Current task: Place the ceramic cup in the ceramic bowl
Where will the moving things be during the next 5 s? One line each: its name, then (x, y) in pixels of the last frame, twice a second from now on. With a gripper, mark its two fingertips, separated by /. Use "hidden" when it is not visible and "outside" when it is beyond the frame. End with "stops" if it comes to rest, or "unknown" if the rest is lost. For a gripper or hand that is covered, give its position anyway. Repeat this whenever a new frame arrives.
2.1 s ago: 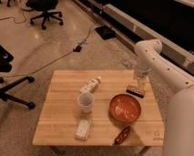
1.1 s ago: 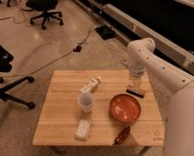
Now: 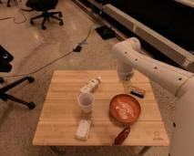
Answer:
robot's right gripper: (125, 94)/(118, 82) (120, 96)/(113, 84) (117, 98)/(109, 86) (113, 100)/(105, 88) (109, 101)/(101, 89) (104, 101)/(96, 90) (102, 101)/(94, 90) (101, 101)/(93, 90) (99, 101)/(91, 90) (97, 102)/(89, 91) (96, 103)/(88, 92)

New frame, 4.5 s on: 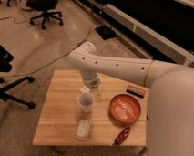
robot's right gripper: (97, 102)/(89, 91) (96, 103)/(88, 92) (94, 104)/(87, 93) (93, 104)/(86, 94) (92, 105)/(85, 94) (92, 105)/(84, 95) (90, 106)/(83, 95) (90, 106)/(82, 96) (89, 106)/(81, 96) (88, 107)/(80, 96) (93, 110)/(83, 97)

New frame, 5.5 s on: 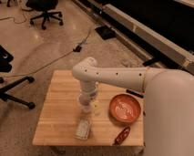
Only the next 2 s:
translucent plastic cup: (86, 102) (86, 102) (87, 103) (91, 105) (103, 103)
robot's right gripper: (95, 114)/(84, 99) (95, 118)/(85, 103) (92, 114)/(87, 107) (92, 112)/(89, 106) (106, 102)/(105, 101)

